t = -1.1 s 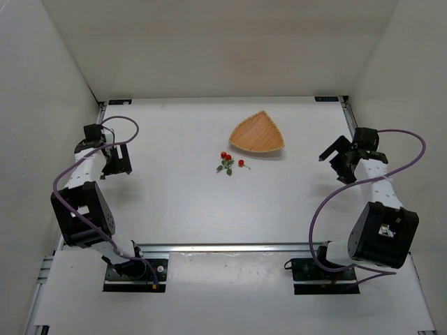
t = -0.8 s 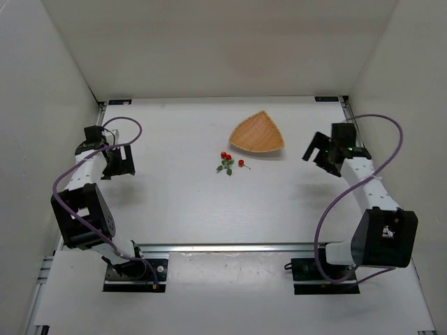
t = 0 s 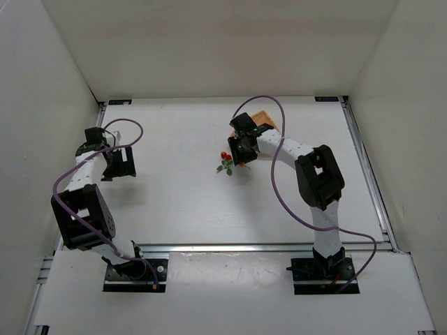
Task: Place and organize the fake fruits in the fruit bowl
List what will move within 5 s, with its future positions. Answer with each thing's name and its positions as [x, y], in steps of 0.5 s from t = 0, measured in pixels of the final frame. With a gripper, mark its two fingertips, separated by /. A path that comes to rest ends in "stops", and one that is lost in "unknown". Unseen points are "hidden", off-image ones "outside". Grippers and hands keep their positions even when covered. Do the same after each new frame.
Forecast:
single red cherry with stem: [243, 164] [243, 164] [243, 164] hidden hidden [258, 135] stops
red cherry sprig with green leaves: [226, 163] [226, 163] [226, 163] [226, 163] [226, 163] [226, 163] [225, 162] [224, 156] hidden hidden [254, 140]
robot's left gripper: [113, 179]/[134, 175] [113, 179]/[134, 175] [113, 179]/[134, 175] [124, 174]/[145, 175] [183, 146]/[200, 155] [211, 157]/[226, 168] [222, 168]/[222, 168] [225, 155]/[225, 155] [248, 122]/[248, 122] [244, 129]/[255, 142] [208, 107]/[225, 120]
robot's right gripper: [236, 164]/[244, 162] [238, 163]/[246, 161] [240, 165]/[243, 164] [239, 153]/[243, 153] [262, 133]/[266, 134] [256, 131]/[270, 139] [265, 126]/[280, 134] [270, 128]/[285, 137] [283, 131]/[296, 140] [293, 129]/[307, 140] [304, 135]/[320, 149]

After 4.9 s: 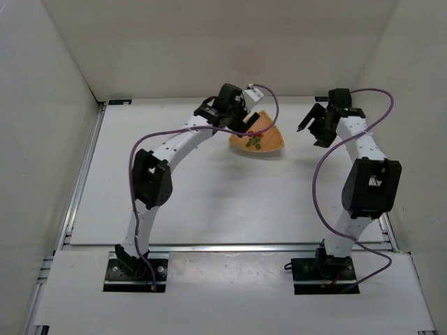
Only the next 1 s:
robot's left gripper: [229, 113]/[244, 128] [118, 141]/[140, 144] [104, 158]/[127, 156]
robot's right gripper: [299, 131]/[315, 143] [315, 146]/[332, 160] [314, 146]/[331, 160]

